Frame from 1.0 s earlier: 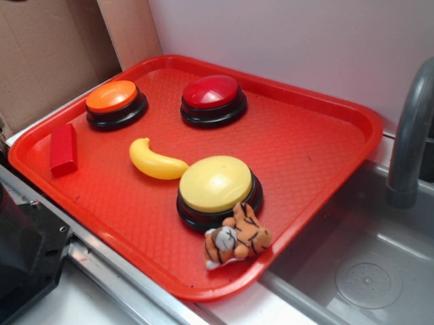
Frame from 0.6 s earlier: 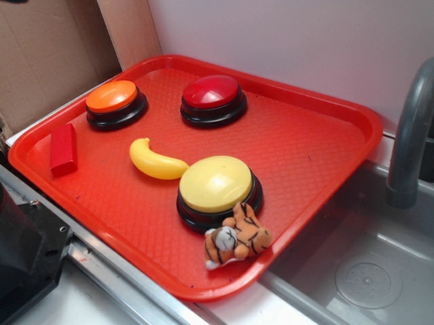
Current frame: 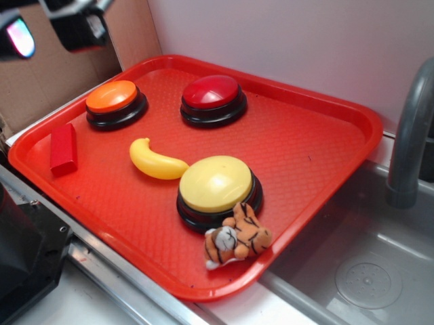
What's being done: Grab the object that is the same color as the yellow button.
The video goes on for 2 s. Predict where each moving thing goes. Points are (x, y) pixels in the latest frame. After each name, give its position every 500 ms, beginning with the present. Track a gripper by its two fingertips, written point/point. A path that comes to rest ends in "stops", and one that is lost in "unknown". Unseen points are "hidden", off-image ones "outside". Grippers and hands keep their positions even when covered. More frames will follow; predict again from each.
yellow toy banana: (156, 162) (156, 162) (134, 167) (151, 168) (143, 147)
robot's right gripper: (30, 51)/(87, 41) (82, 124)/(140, 109) (116, 167)/(166, 151) (130, 166)/(168, 152) (127, 132)/(159, 129)

